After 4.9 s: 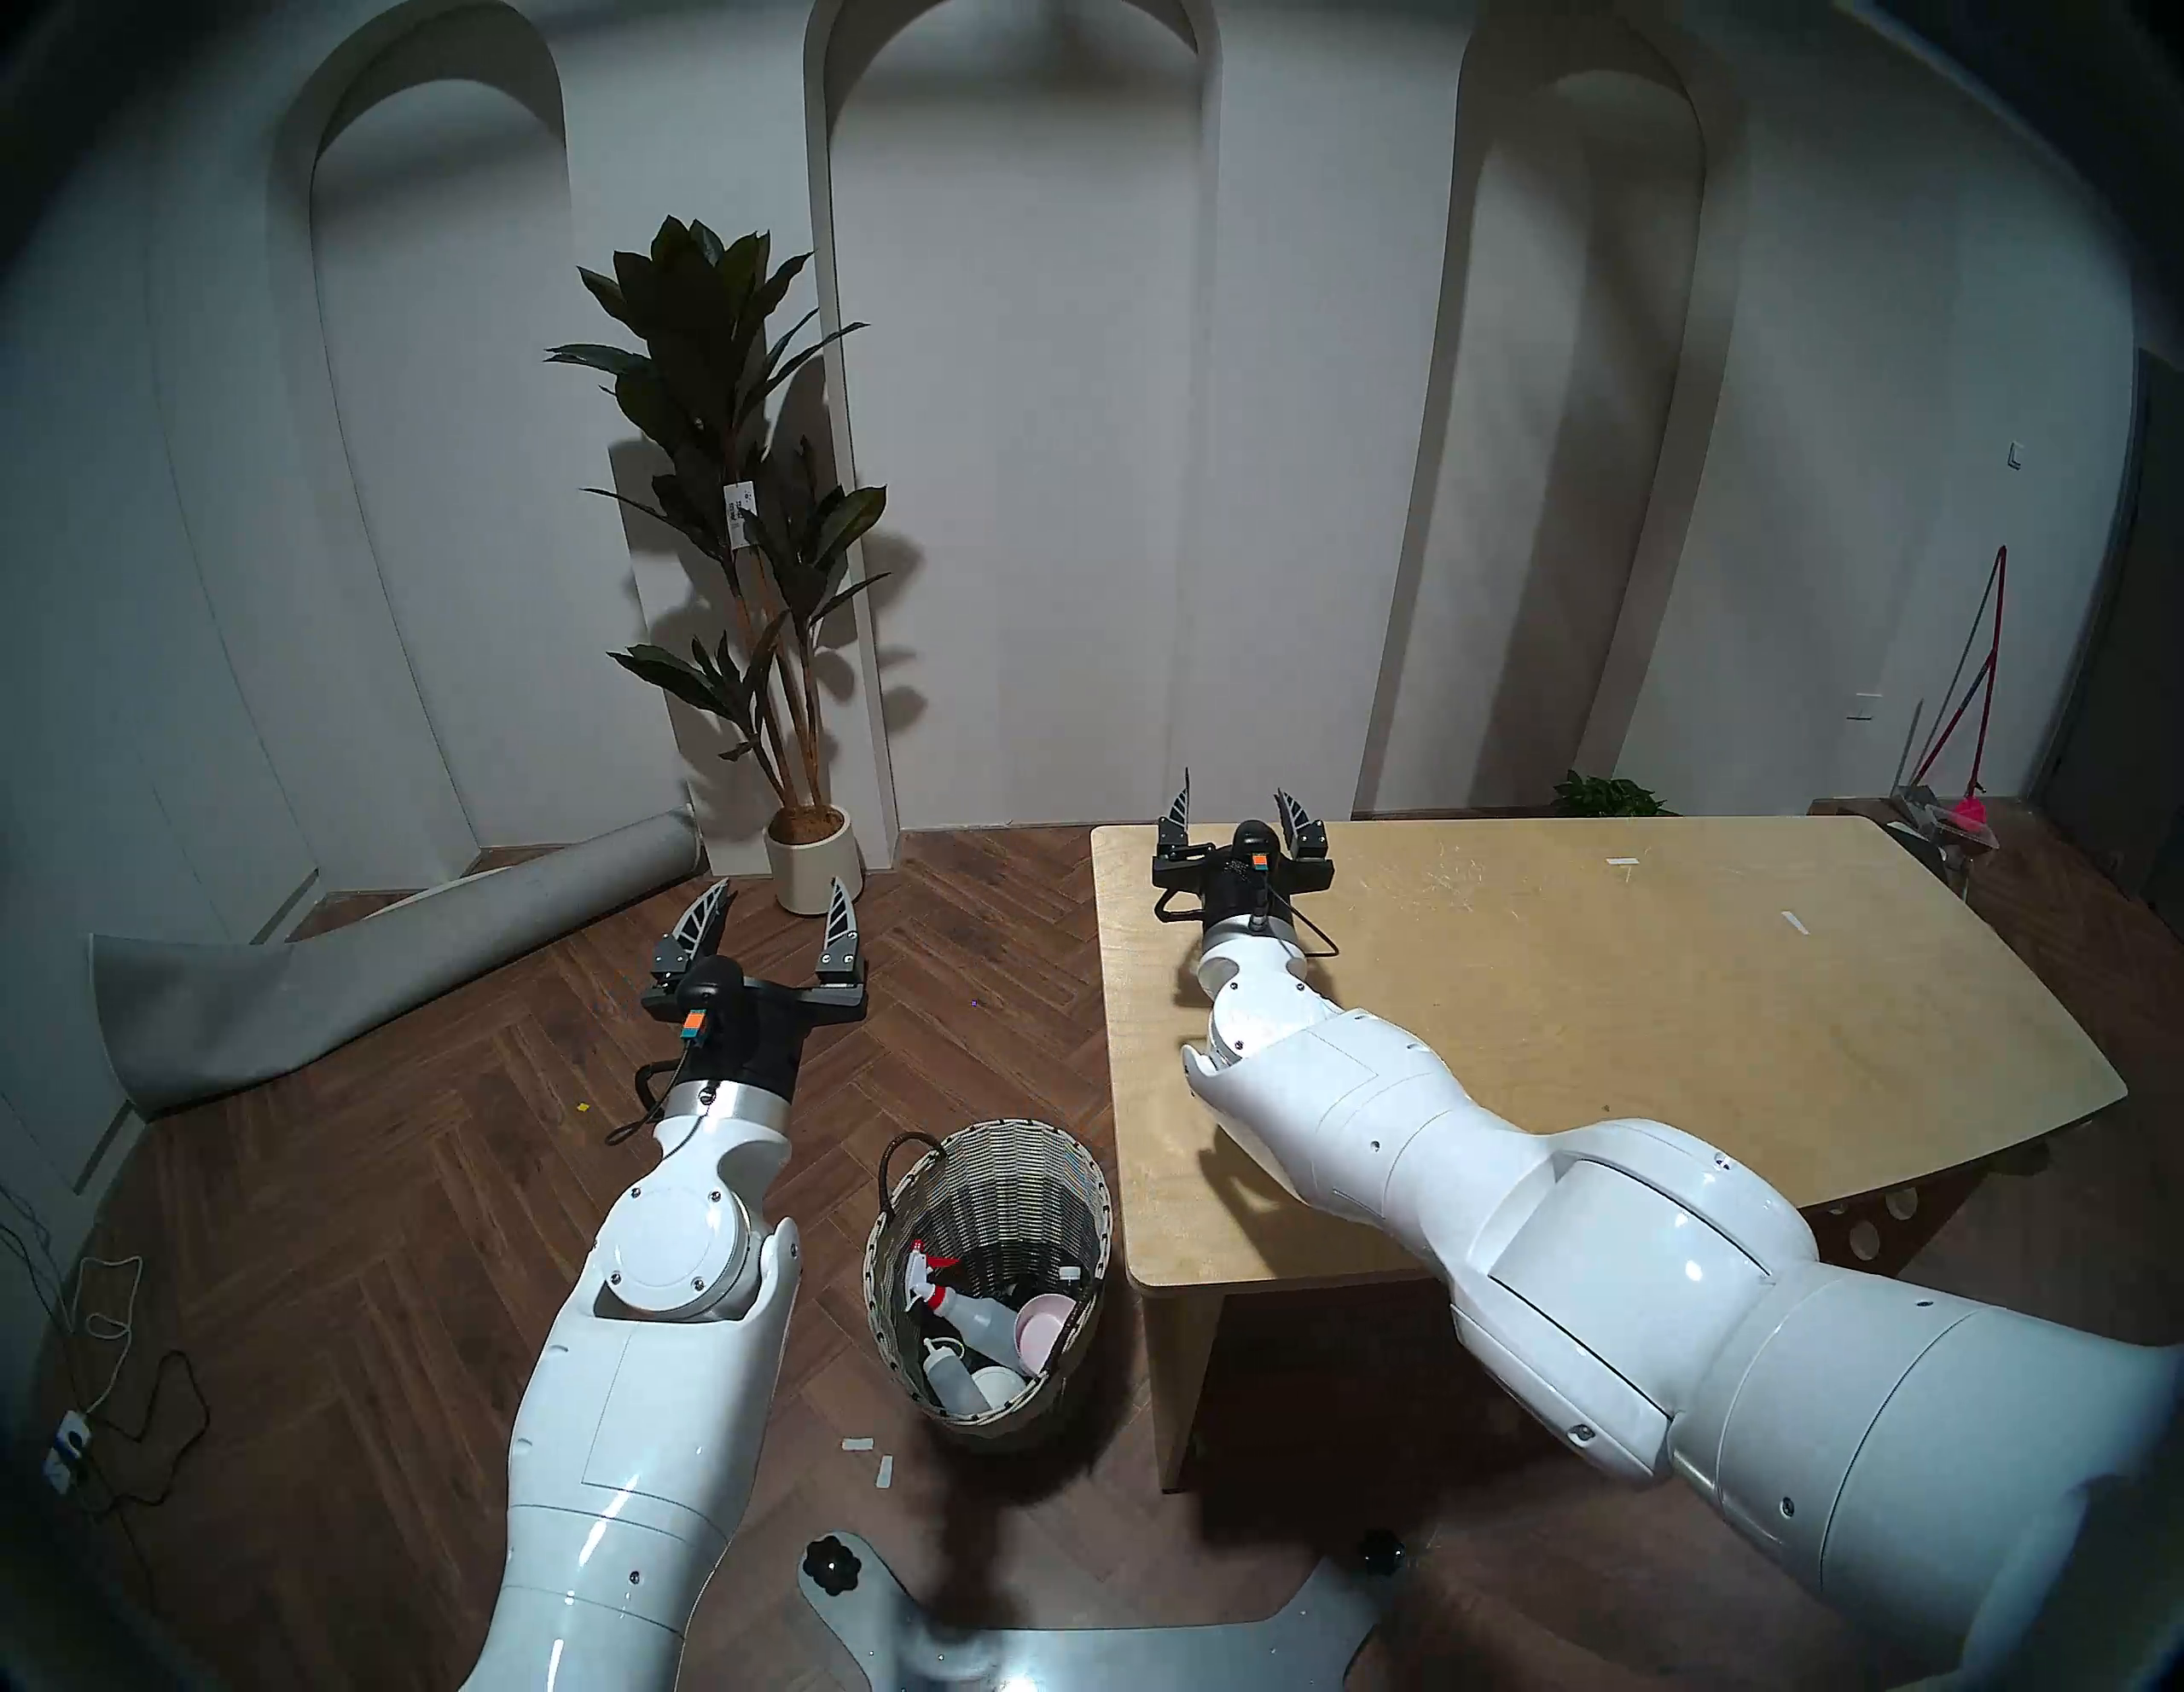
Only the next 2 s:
robot's left gripper: [726, 883]/[829, 882] [780, 873]/[878, 880] [806, 869]/[900, 879] [819, 858]/[910, 870] [824, 870]/[912, 883]
robot's right gripper: [1261, 787]/[1175, 786] [1308, 775]/[1221, 771] [1325, 791]/[1237, 786] [1327, 797]/[1239, 792] [1346, 794]/[1258, 782]

